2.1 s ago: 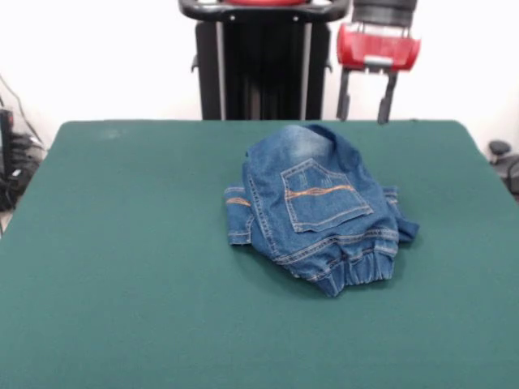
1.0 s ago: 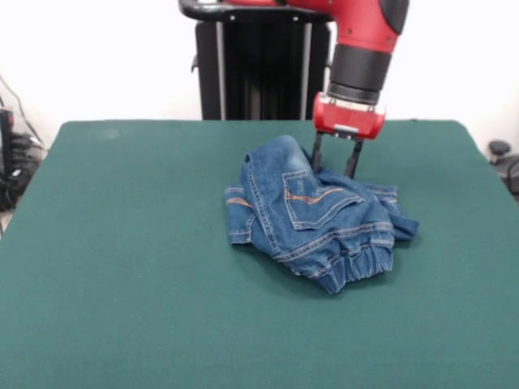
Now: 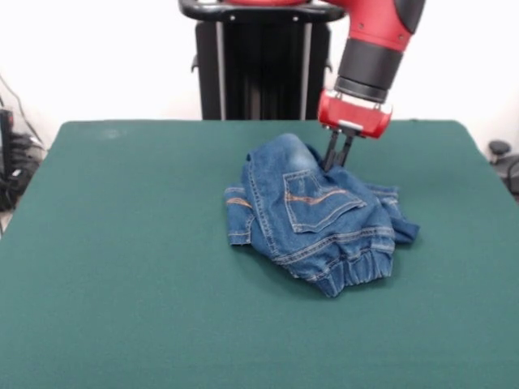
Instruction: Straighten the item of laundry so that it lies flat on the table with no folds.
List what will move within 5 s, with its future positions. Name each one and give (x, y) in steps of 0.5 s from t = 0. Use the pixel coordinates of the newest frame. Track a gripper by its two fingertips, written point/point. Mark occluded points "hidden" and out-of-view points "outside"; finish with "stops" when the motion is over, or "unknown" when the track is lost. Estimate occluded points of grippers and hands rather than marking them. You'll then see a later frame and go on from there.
blue denim jeans: (317, 215) (324, 205) (345, 186) (384, 164) (420, 143) (426, 135) (428, 132) (425, 150) (424, 165) stops
gripper: (334, 173)/(334, 173) (367, 144)/(367, 144) (419, 101)/(419, 101) (482, 66)/(482, 66) (517, 23)/(517, 23) outside (513, 0)/(513, 0) outside outside (498, 16)/(463, 13) (442, 96)/(410, 90)

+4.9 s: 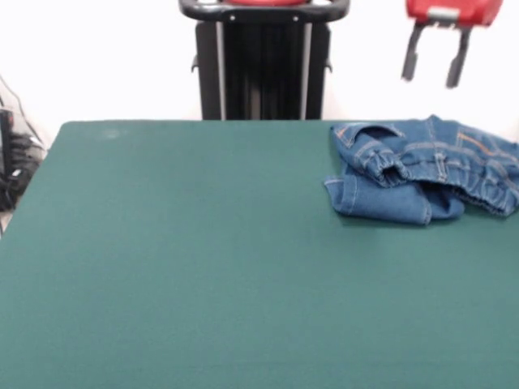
gripper: (446, 92)/(413, 86) (389, 154)/(361, 145) (415, 160)/(387, 151) (458, 161)/(427, 153) (451, 189)/(423, 179) (449, 200)/(422, 190) (478, 191)/(449, 183) outside/(487, 169) outside/(494, 155) (495, 160)/(467, 153) (494, 153)/(465, 146)

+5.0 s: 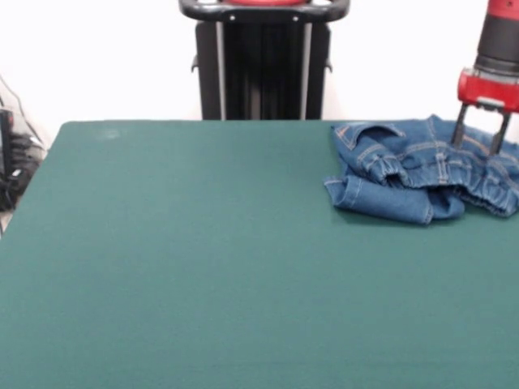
blue denim jeans: (424, 168) (424, 168) (424, 168) (424, 168) (424, 169) (424, 170) (424, 171) (424, 169) (421, 162) (416, 147) (412, 129)
gripper: (499, 145)/(470, 138) (517, 126)/(484, 120) (497, 139)/(467, 131) (467, 162)/(440, 153) (451, 183)/(426, 174) (449, 195)/(423, 187) (441, 190)/(438, 189) (447, 163)/(444, 162) (452, 110)/(449, 110) (427, 73)/(423, 73) (433, 12)/(429, 12)

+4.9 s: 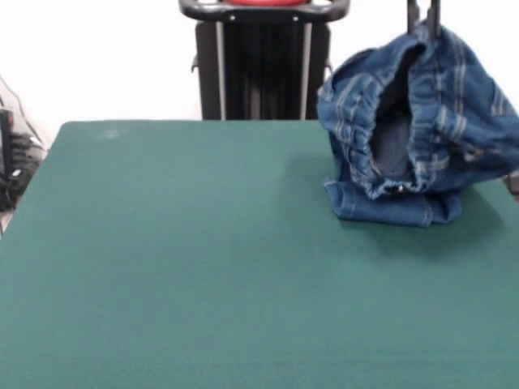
blue denim jeans: (412, 132) (409, 102) (381, 99) (270, 118) (114, 154) (73, 154) (39, 144) (19, 136) (27, 152) (19, 141) (11, 128)
gripper: (429, 39)/(425, 39) outside outside outside outside outside outside outside outside outside outside

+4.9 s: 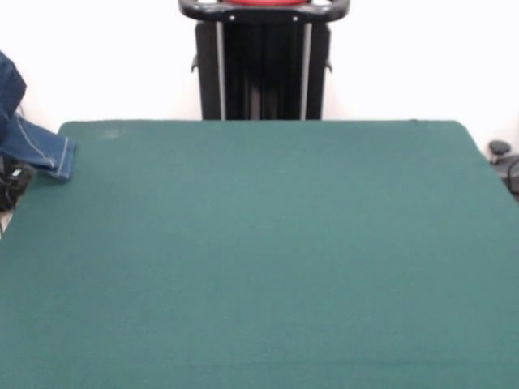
blue denim jeans: (12, 122) (6, 155) hidden (4, 199) (6, 134) (21, 85) (51, 79) (100, 87) (149, 103) (190, 131) (217, 158)
gripper: outside outside outside outside outside outside outside outside outside outside (350, 47)/(347, 45)

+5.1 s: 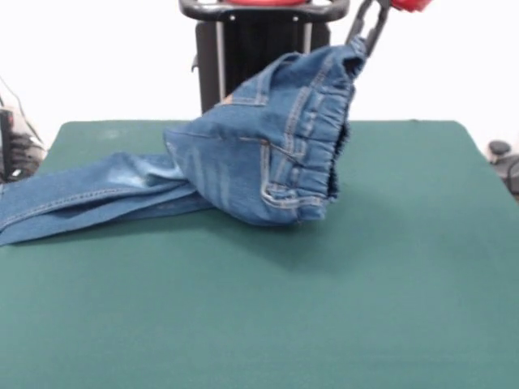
blue denim jeans: (222, 164) (240, 176) (259, 184) (277, 185) (271, 189) (245, 200) (227, 207) (217, 212) (222, 212) (230, 206) (238, 196)
gripper: (357, 52)/(354, 50) (395, 90)/(392, 89) (429, 110)/(426, 109) (453, 114)/(450, 112) (443, 116)/(440, 114) (363, 133)/(360, 132) (297, 146)/(295, 144) (270, 165)/(268, 162) (280, 160)/(277, 158) (314, 143)/(311, 140) (321, 124)/(319, 122)

